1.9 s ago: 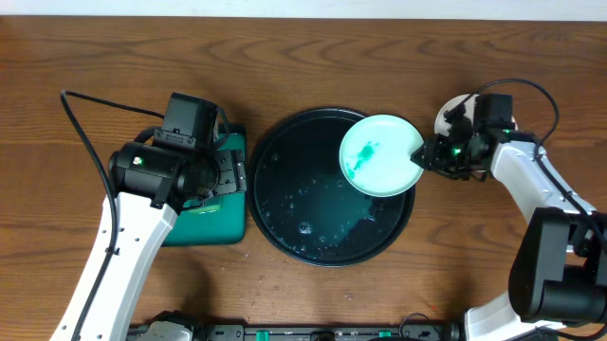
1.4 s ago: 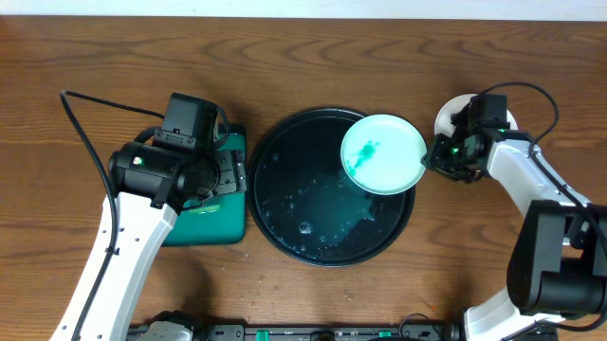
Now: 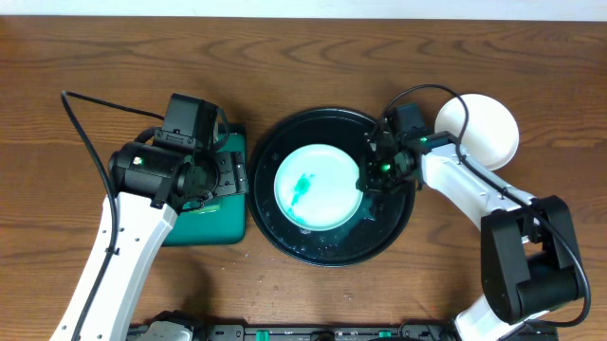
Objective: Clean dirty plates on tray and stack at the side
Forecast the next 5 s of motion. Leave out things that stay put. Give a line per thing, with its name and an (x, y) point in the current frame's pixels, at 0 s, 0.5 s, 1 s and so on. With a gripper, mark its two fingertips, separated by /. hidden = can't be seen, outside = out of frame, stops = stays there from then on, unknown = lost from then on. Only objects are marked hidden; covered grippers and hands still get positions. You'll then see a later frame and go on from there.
mint green plate: (319, 188) (317, 192) (315, 196) (314, 199) (315, 198) (316, 198) (316, 198) (316, 198) (321, 194) (327, 191) (326, 191)
green sponge: (201, 188) (201, 188) (201, 188) (201, 188) (201, 188) (201, 188) (202, 187) (205, 181) (217, 156) (243, 159) (279, 172)
robot's left gripper: (205, 181)/(247, 176) (205, 182)/(246, 177) (205, 183)/(246, 178) (197, 181)/(237, 176) (204, 175)/(239, 171) (181, 176)/(205, 167) (203, 189)/(219, 184) (212, 180)/(213, 180) (222, 152)/(224, 152) (247, 162)/(250, 162) (287, 175)/(289, 175)

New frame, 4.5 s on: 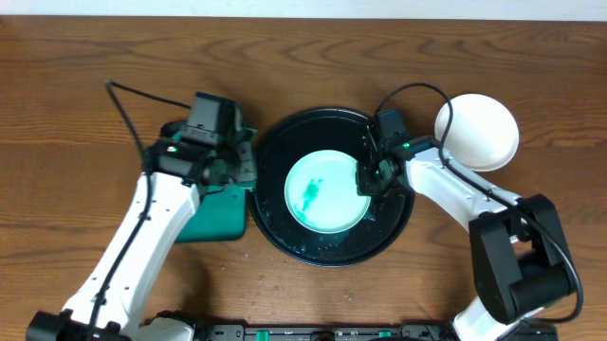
mint green plate: (327, 191) (326, 191) (326, 191) (326, 191) (324, 192) (323, 192) (322, 192) (318, 194) stops
green sponge: (243, 159) (279, 172) (295, 181) (311, 189) (297, 194) (304, 193) (313, 188) (304, 188) (290, 192) (310, 195) (331, 199)
rectangular tray of teal liquid: (201, 180) (201, 180) (201, 180) (201, 180) (199, 180) (198, 180) (198, 180) (194, 180) (190, 181) stops
robot's left gripper: (247, 162)/(250, 162) (287, 175)/(289, 175) (321, 186)/(323, 186) (323, 196)/(325, 195) (298, 204)/(300, 203) (317, 197)/(319, 197) (349, 190)/(351, 190) (298, 192)/(300, 191) (295, 207)/(297, 207) (338, 219)/(340, 219) (344, 204)/(346, 204)
robot's right gripper: (366, 187)/(366, 187) (363, 189)/(363, 189) (363, 188)/(363, 188) (363, 189)/(363, 189) (361, 189)/(361, 189) (361, 189)/(361, 189) (361, 189)/(361, 189) (360, 192)/(360, 192) (354, 195)/(354, 195) stops

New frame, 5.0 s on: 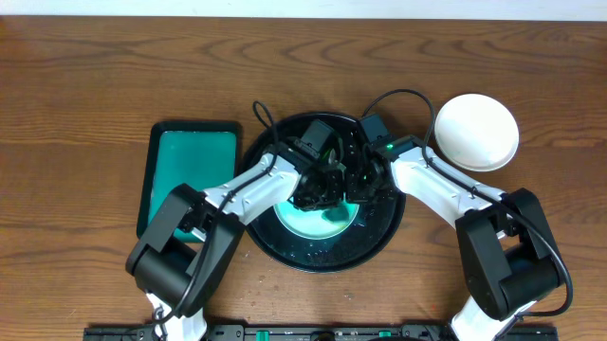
mint green plate: (316, 197) (315, 196) (313, 195) (312, 194) (312, 195) (311, 195) (313, 192) (315, 195) (324, 173) (335, 153) (343, 153)
green sponge: (331, 199) (285, 188) (239, 177) (193, 166) (191, 172) (189, 179) stops
robot's left gripper: (344, 204)/(346, 204) (308, 178)/(310, 178) (273, 181)/(275, 180) (190, 164)/(192, 163) (191, 188)/(204, 181) (179, 181)/(213, 162) (185, 187)/(223, 171) stops
robot's right gripper: (356, 199)/(356, 199) (353, 202)/(353, 202) (352, 201)/(352, 201) (352, 200)/(352, 200) (352, 199)/(352, 199) (351, 198)/(351, 198) (354, 193)/(354, 193) (363, 209)/(363, 209) (366, 175)/(366, 175) (379, 149)/(379, 149) (388, 138)/(388, 138)

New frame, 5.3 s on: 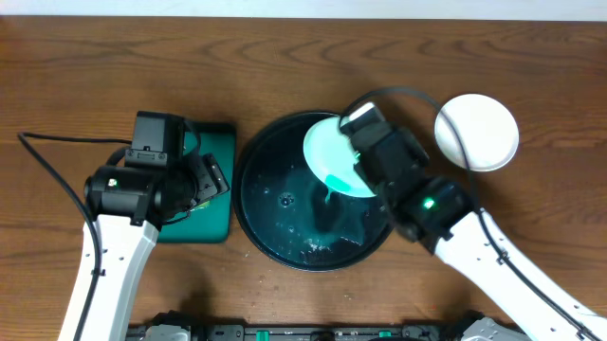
mint green plate: (347, 156) (361, 162) (368, 158) (364, 160) (353, 165) (358, 159) (388, 134) (450, 135) (493, 143) (478, 132) (476, 132)
robot's right gripper: (385, 139)/(385, 139) (380, 143)/(380, 143) (384, 143)/(384, 143) (373, 146)/(373, 146) (367, 145)/(367, 145) (355, 166)/(355, 166) (439, 141)/(439, 141) (537, 175)/(537, 175) (523, 167)/(525, 172) (501, 130)/(514, 150) (469, 131)/(486, 148)

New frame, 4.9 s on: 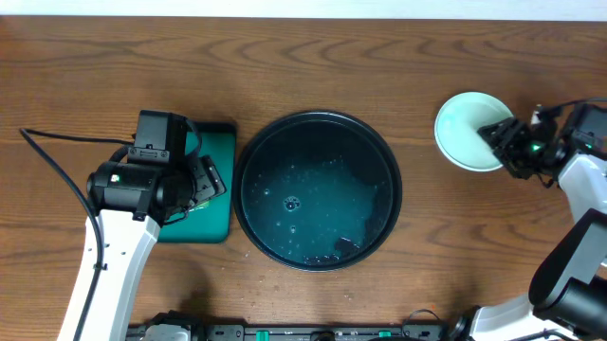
robot's left gripper: (180, 195)/(219, 178) (171, 177)/(211, 164) (134, 209)/(184, 207) (124, 226)/(175, 226) (129, 239)/(179, 238) (129, 239)/(179, 238) (132, 251)/(181, 249) (136, 191)/(196, 213) (154, 192)/(212, 211) (183, 187)/(230, 206) (201, 193)/(240, 213)
robot's right gripper: (477, 131)/(492, 150) (462, 123)/(492, 127) (482, 136)/(544, 133) (473, 156)/(531, 156) (470, 163)/(527, 163) (469, 166)/(526, 167) stops

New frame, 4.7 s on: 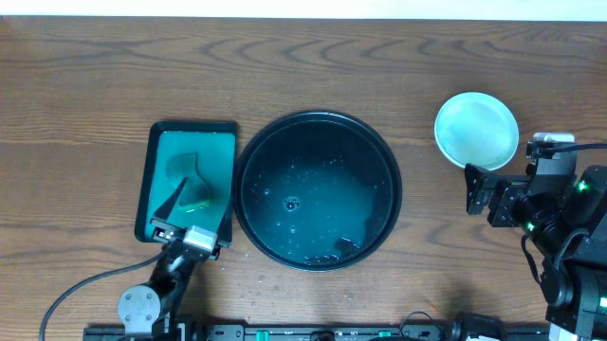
robot's left gripper: (191, 187)/(234, 206) (197, 193)/(236, 209) (164, 196)/(205, 196) stops
robot's right gripper: (469, 167)/(525, 167) (469, 167)/(525, 168) (469, 167)/(525, 168) (469, 167)/(525, 168) (469, 167)/(525, 168) (469, 167)/(525, 168) (482, 172)/(545, 172) (435, 192)/(493, 177) (414, 200)/(466, 182) (412, 205)/(461, 189) (412, 205)/(461, 189)

